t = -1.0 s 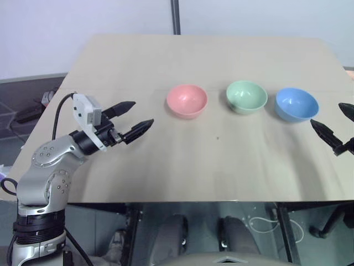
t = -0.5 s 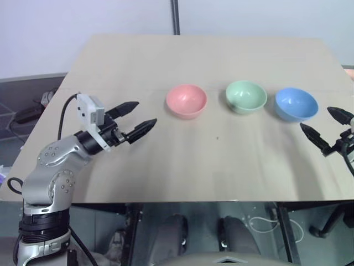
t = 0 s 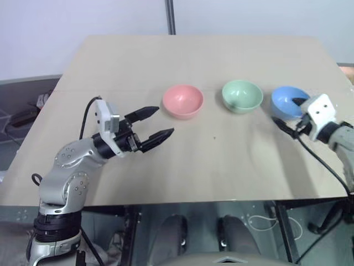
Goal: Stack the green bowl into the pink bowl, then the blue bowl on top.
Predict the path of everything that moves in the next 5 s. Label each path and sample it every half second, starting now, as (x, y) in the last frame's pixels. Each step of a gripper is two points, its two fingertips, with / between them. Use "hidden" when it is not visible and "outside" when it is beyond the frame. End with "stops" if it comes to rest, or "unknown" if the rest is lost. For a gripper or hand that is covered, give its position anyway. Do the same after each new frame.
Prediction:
pink bowl: (183, 101) (191, 100) (190, 100) (193, 110) (201, 119) (199, 119) (196, 119) (196, 119) (196, 119) (199, 117) (201, 117)
green bowl: (242, 96) (252, 98) (249, 98) (249, 98) (249, 98) (247, 97) (243, 97) (249, 95) (218, 89) (202, 107) (201, 111)
blue bowl: (291, 103) (303, 106) (299, 105) (299, 105) (299, 105) (296, 104) stops
left gripper: (159, 108)/(174, 129) (151, 95)/(168, 120) (186, 108)/(185, 120) (194, 121)/(191, 129) (211, 135)/(209, 142) (213, 126)/(212, 133) (182, 108)/(187, 121) (166, 107)/(180, 127) (160, 105)/(177, 126) (158, 104)/(176, 125) (161, 104)/(179, 124)
right gripper: (292, 100)/(272, 117) (255, 110)/(241, 132) (267, 120)/(247, 141) (277, 121)/(254, 140) (284, 120)/(260, 139) (287, 113)/(263, 131) (258, 100)/(242, 119) (245, 106)/(237, 115) (220, 105)/(208, 113) (203, 102)/(196, 117) (263, 79)/(252, 92)

